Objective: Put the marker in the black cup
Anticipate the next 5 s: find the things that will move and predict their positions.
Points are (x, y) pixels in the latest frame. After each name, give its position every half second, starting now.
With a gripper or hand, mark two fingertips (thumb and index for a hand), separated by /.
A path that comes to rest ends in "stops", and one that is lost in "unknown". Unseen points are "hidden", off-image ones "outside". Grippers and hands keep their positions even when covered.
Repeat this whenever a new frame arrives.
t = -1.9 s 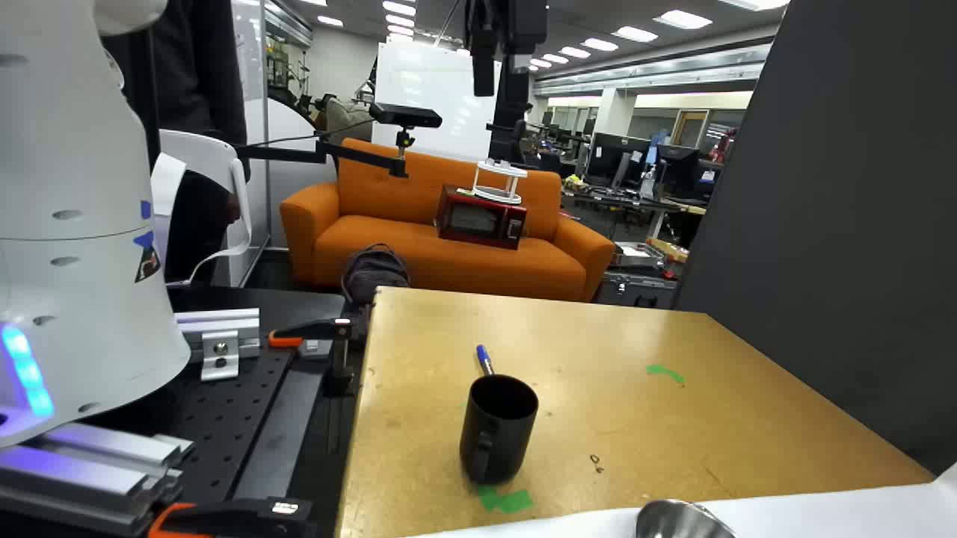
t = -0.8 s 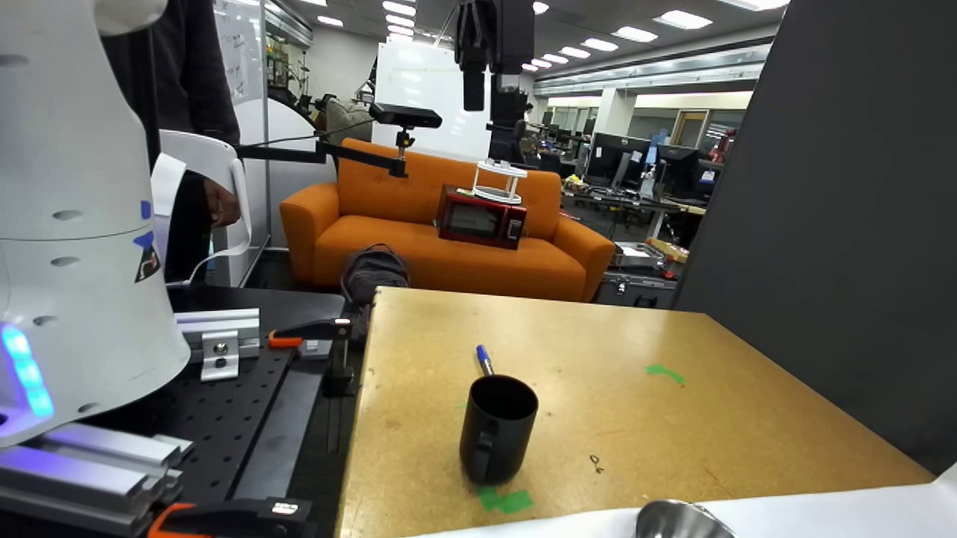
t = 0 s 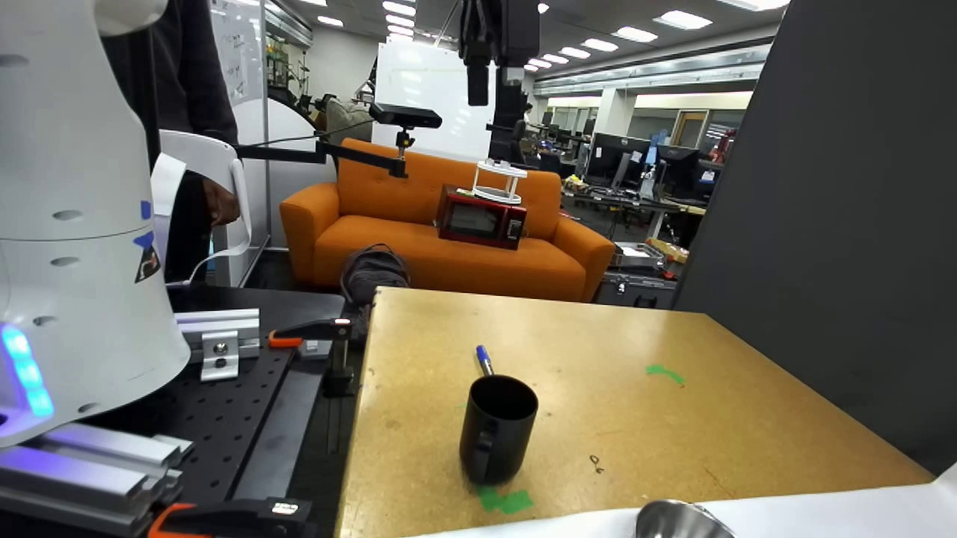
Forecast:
human hand on the left: outside outside (203, 2)/(226, 10) (218, 3)/(256, 42) outside outside outside outside outside outside outside
gripper: (512, 112)/(481, 105) (499, 118)/(453, 109) (481, 164)/(426, 149) (473, 214)/(420, 195) (480, 232)/(428, 213) (463, 237)/(412, 219) (478, 248)/(430, 237) (518, 275)/(472, 274) (523, 298)/(478, 299) (506, 330)/(461, 328) (506, 330)/(461, 328)

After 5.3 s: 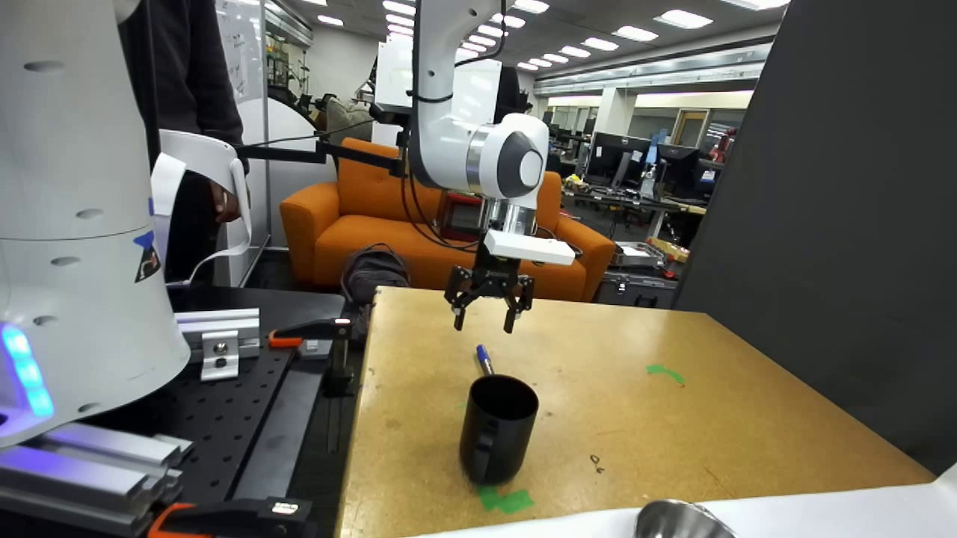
marker with blue cap: (489, 368) (489, 368) (489, 368) (491, 368) (496, 368) (502, 368) (510, 346) (520, 310) (526, 314) (537, 327) (538, 325)
human hand on the right: (217, 214)/(227, 220) (223, 214)/(238, 217) (228, 214)/(246, 216) (227, 214)/(245, 217) (227, 214)/(245, 217) (228, 214)/(246, 221) stops
gripper: (505, 330)/(461, 328) (505, 334)/(459, 335) (517, 349)/(472, 355) (518, 361)/(482, 367) (501, 367)/(490, 368) (506, 376)/(497, 376) (511, 339)/(502, 338) (524, 292)/(514, 292) (533, 296)/(523, 295) (548, 308)/(537, 306) (550, 301)/(539, 299)

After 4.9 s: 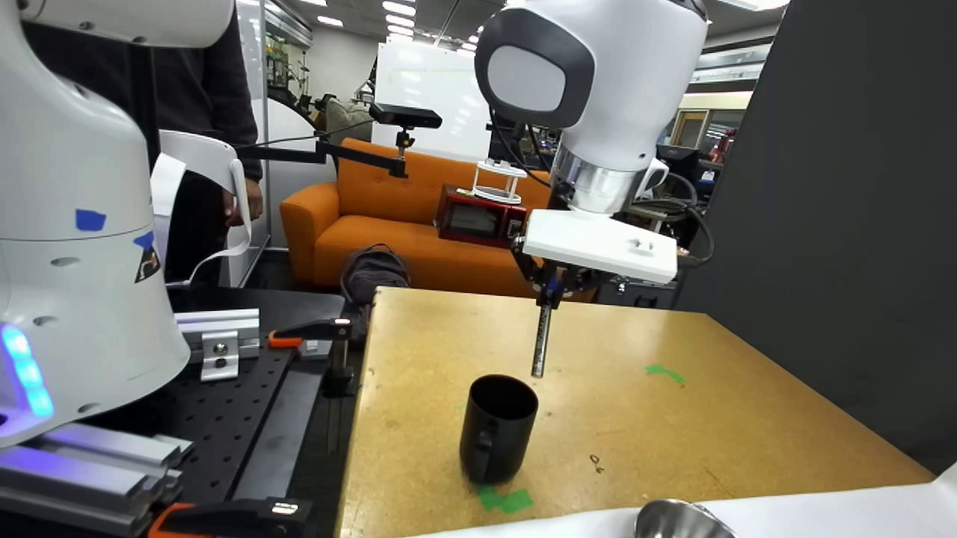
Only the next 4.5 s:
marker with blue cap: (544, 324) (522, 327) (512, 333) (504, 338) hidden hidden (501, 390) stops
gripper: (554, 305)/(542, 302) (534, 303)/(522, 300) (517, 324)/(504, 321) (515, 315)/(503, 312) (506, 349)/(493, 346) (531, 362)/(486, 351) (549, 354)/(487, 337) (506, 357)/(444, 340) (546, 337)/(482, 330) (567, 296)/(502, 294)

